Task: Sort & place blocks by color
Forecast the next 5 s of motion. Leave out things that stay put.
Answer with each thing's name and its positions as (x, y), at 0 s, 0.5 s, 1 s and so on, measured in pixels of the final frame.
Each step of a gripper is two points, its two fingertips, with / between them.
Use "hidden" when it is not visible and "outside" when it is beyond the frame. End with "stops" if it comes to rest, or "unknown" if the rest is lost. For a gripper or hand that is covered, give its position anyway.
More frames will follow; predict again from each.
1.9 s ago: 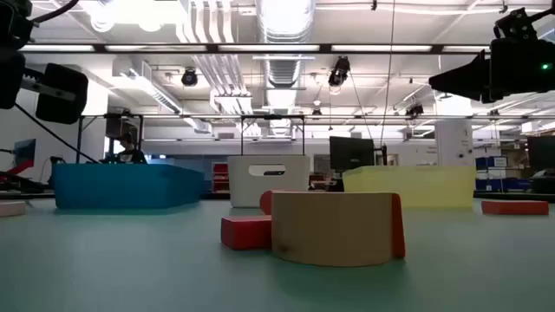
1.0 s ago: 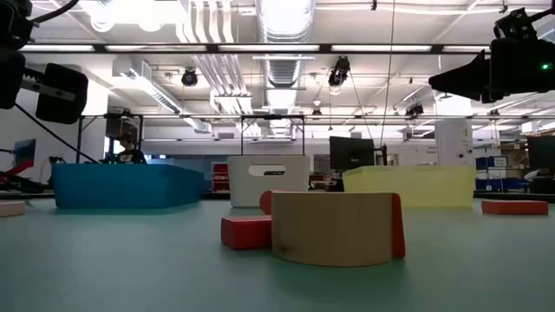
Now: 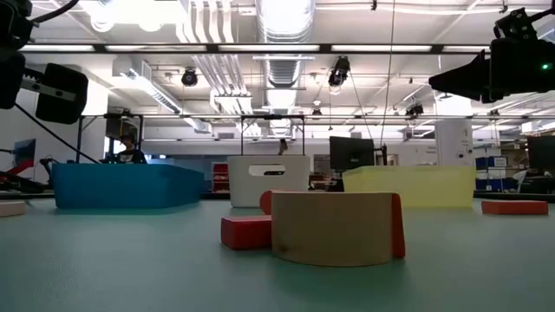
robot's right gripper: (427, 96)/(429, 97) (427, 96)/(429, 97) (427, 96)/(429, 97) (427, 96)/(429, 97) (427, 96)/(429, 97) (427, 96)/(429, 97) (427, 96)/(429, 97) (427, 96)/(429, 97) (427, 95)/(429, 97) (426, 77)/(429, 89) (426, 77)/(429, 89)

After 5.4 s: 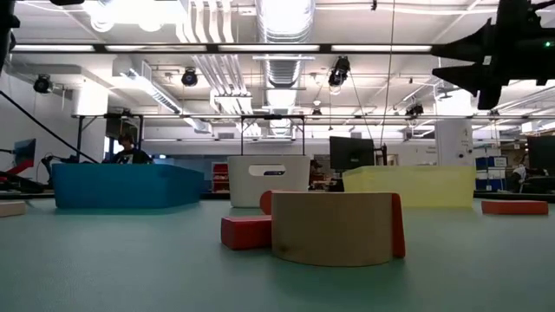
orange rectangular block: (515, 207) (515, 207) (515, 207) (515, 207) (515, 207) (515, 207) (511, 207) (490, 193) (432, 147) (326, 81) (284, 76)
robot's right gripper: (426, 66)/(428, 81) (415, 48)/(415, 61) (417, 65)/(416, 72) (486, 133)/(484, 134) (514, 162)/(508, 162) (531, 198)/(513, 193) (529, 218)/(512, 213) (514, 210)/(503, 207) (429, 147)/(423, 149) (305, 69)/(306, 72) (283, 76)/(285, 79)

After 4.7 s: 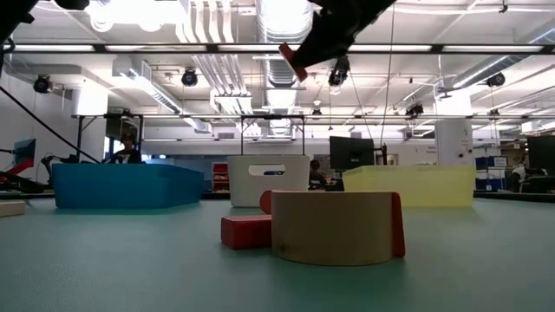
orange rectangular block: (292, 62) (278, 86) (276, 120) (274, 154) hidden hidden hidden hidden hidden hidden hidden
robot's left gripper: outside outside outside outside outside outside outside outside (150, 33)/(150, 33) (163, 103)/(163, 103) (51, 170)/(51, 170)
robot's right gripper: (291, 64)/(293, 67) (279, 90)/(281, 92) (270, 124)/(273, 125) (277, 169)/(279, 168) (277, 185)/(279, 184) (274, 186)/(277, 185) (274, 178)/(278, 177) (263, 117)/(264, 119) (265, 66)/(265, 70) (296, 61)/(294, 63) (304, 64)/(302, 66)

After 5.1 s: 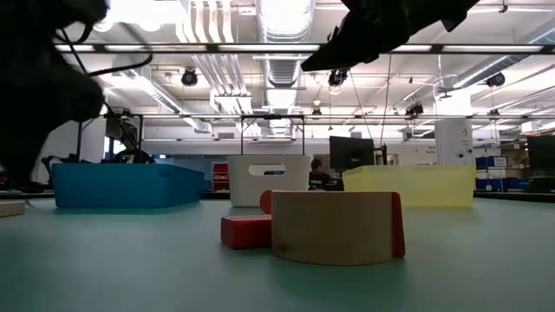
natural wood rectangular block: (6, 209) (6, 209) (6, 209) (6, 209) (9, 208) (15, 201) (127, 111) (238, 21) (243, 18) (247, 15) (250, 12)
robot's left gripper: (18, 178)/(18, 178) outside outside outside outside outside/(2, 201) (124, 118)/(128, 116) (236, 26)/(236, 18) (239, 5)/outside (244, 13)/(246, 8) (246, 10)/(248, 5)
robot's right gripper: (303, 65)/(302, 67) (302, 73)/(301, 74) (306, 83)/(305, 83) (306, 83)/(305, 83) (306, 82)/(305, 83) (308, 85)/(307, 86) (297, 64)/(296, 66) (277, 20)/(275, 23) outside outside/(261, 1) outside/(251, 2)

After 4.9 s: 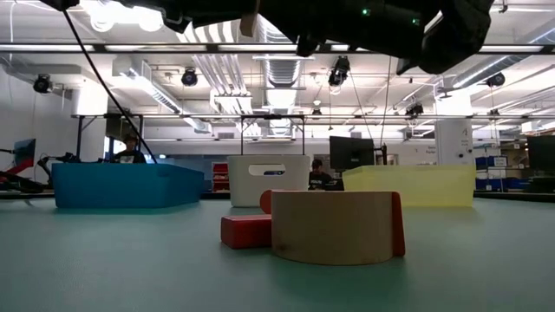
natural wood rectangular block: (250, 12) (249, 14) (248, 15) (302, 60) (369, 115) hidden hidden hidden hidden hidden hidden
robot's left gripper: (246, 10)/(248, 5) (245, 12)/(249, 5) (243, 21)/(248, 10) (220, 37)/(224, 29) stops
robot's right gripper: outside/(252, 3) outside/(249, 1) outside/(249, 3) (267, 35)/(268, 42) (362, 117)/(363, 118) (388, 167)/(387, 167) (377, 176)/(376, 175) (370, 186)/(369, 184) (370, 190)/(369, 187) (367, 175)/(368, 173) (348, 124)/(350, 127)

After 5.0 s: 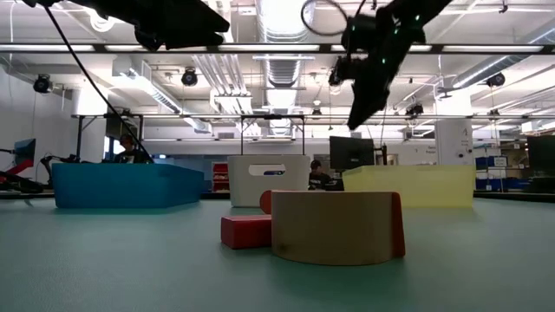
robot's right gripper: (348, 124)/(350, 127) (354, 79)/(352, 87) (396, 51)/(390, 67) (510, 109)/(492, 122) outside outside outside outside outside outside (542, 163)/(542, 163)

